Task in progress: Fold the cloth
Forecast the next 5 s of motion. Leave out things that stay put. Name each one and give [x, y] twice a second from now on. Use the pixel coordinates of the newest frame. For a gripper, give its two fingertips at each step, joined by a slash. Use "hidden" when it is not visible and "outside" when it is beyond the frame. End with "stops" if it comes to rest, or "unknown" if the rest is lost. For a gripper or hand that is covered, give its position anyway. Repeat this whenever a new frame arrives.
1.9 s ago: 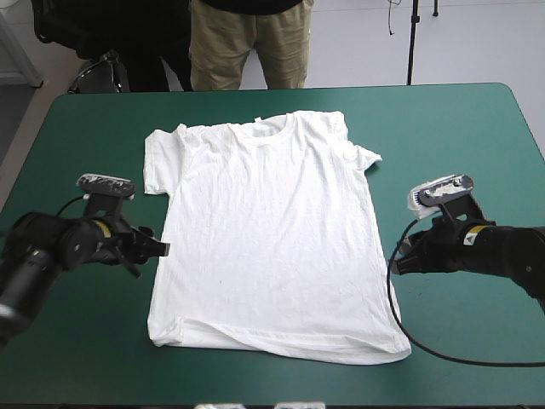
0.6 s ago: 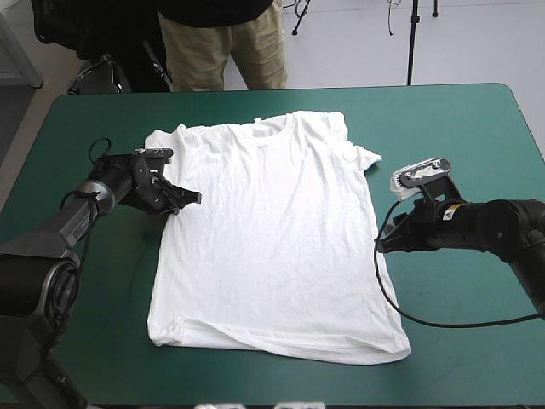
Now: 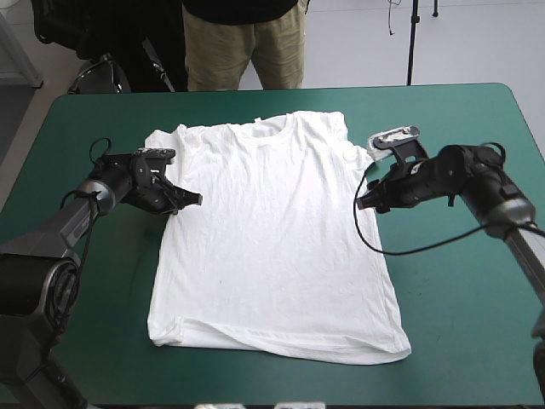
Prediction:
white T-shirt: [272, 237] [272, 237] [273, 231] [273, 225] [273, 205] [269, 135] [260, 69] [268, 110] [276, 162] [281, 203] [286, 221]
left gripper: [175, 209]/[177, 212] [175, 209]/[177, 212] [171, 188]/[174, 192] [167, 168]/[170, 171] [159, 135]/[163, 139] [139, 63]/[144, 65] [131, 15]/[135, 17] [160, 105]/[164, 107] [173, 202]/[176, 204] [166, 257]/[169, 259] [176, 282]/[180, 284]
right gripper: [367, 203]/[375, 182] [358, 188]/[366, 183] [359, 170]/[366, 166] [361, 152]/[366, 149] [366, 122]/[370, 119] [386, 48]/[390, 46] [388, 23]/[393, 21] [383, 99]/[387, 97] [387, 190]/[391, 188] [396, 259]/[401, 256] [403, 282]/[407, 279]

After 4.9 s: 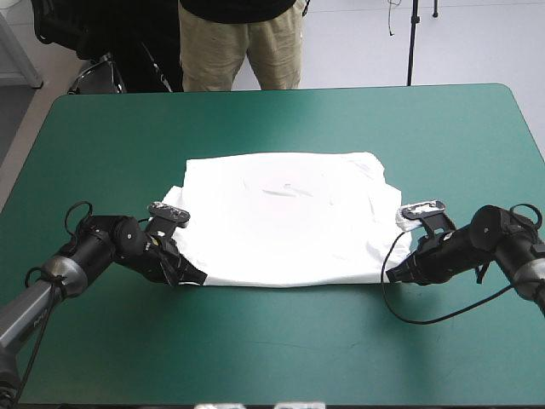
white T-shirt: [286, 221] [289, 227] [289, 227] [289, 227] [289, 227] [290, 227] stops
left gripper: [176, 281]/[180, 284] [173, 290]/[186, 290] [170, 251]/[176, 258] [166, 211]/[167, 227] [173, 215]/[175, 220] [185, 194]/[188, 196] [243, 229]/[246, 232] [229, 225]/[245, 207] [176, 277]/[190, 264] [180, 281]/[191, 275] [179, 279]/[183, 280]
right gripper: [403, 280]/[407, 278] [404, 293]/[410, 290] [405, 256]/[416, 246] [406, 218]/[422, 200] [405, 216]/[422, 198] [405, 217]/[422, 199] [406, 221]/[422, 204] [410, 229]/[424, 212] [419, 262]/[434, 247] [418, 259]/[432, 245] [416, 266]/[430, 252]

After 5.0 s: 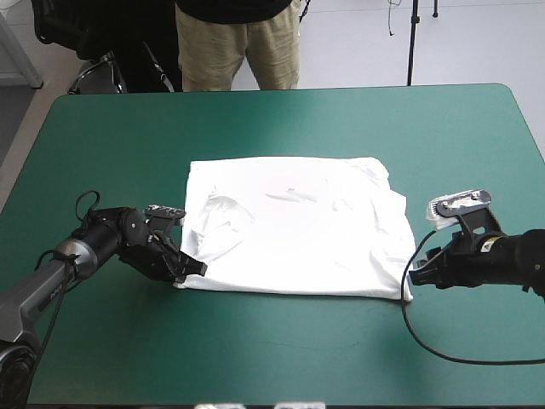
white T-shirt: [295, 228] [295, 228] [295, 228] [295, 229] [290, 243] [296, 214] [298, 211] stops
left gripper: [179, 279]/[183, 280] [179, 279]/[183, 280] [179, 279]/[183, 280] [178, 280]/[183, 281] [156, 290]/[160, 292] [176, 214]/[181, 216] [186, 194]/[193, 192] [204, 187]/[211, 183] [233, 199]/[239, 197] [262, 212]/[267, 212] [273, 217]/[278, 217]
right gripper: [416, 265]/[431, 251] [407, 277]/[423, 271] [394, 298]/[407, 296] [402, 304]/[407, 303] [417, 281]/[421, 279] [408, 202]/[413, 200] [398, 187]/[402, 185] [395, 178]/[401, 174] [403, 182]/[412, 171] [411, 185]/[424, 168] [398, 201]/[409, 185]

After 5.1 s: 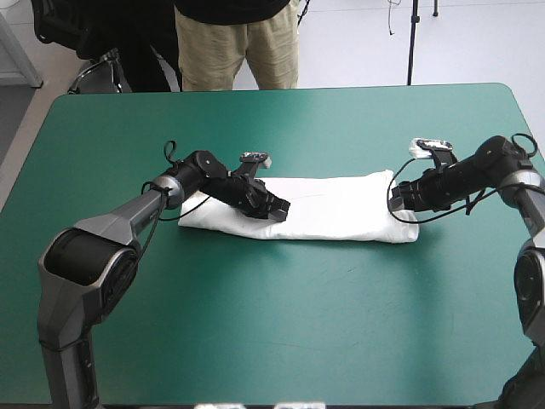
white T-shirt: [299, 209] [298, 209] [293, 207] [265, 201] [237, 207] [235, 207] [233, 207] [232, 207] [249, 208] [320, 215] [434, 235]
left gripper: [273, 217]/[278, 217] [273, 217]/[278, 217] [271, 215]/[275, 215] [204, 170]/[218, 167] [128, 152]/[145, 155] [127, 152]/[143, 156] [125, 152]/[141, 157] [129, 153]/[145, 158] stops
right gripper: [392, 207]/[401, 193] [375, 207]/[386, 203] [369, 193]/[373, 190] [300, 174]/[304, 171] [217, 196]/[221, 193] [254, 200]/[259, 191] [290, 204]/[298, 188] [281, 207]/[291, 209] [285, 206]/[290, 207] [356, 210]/[360, 212] [460, 235]/[464, 239]

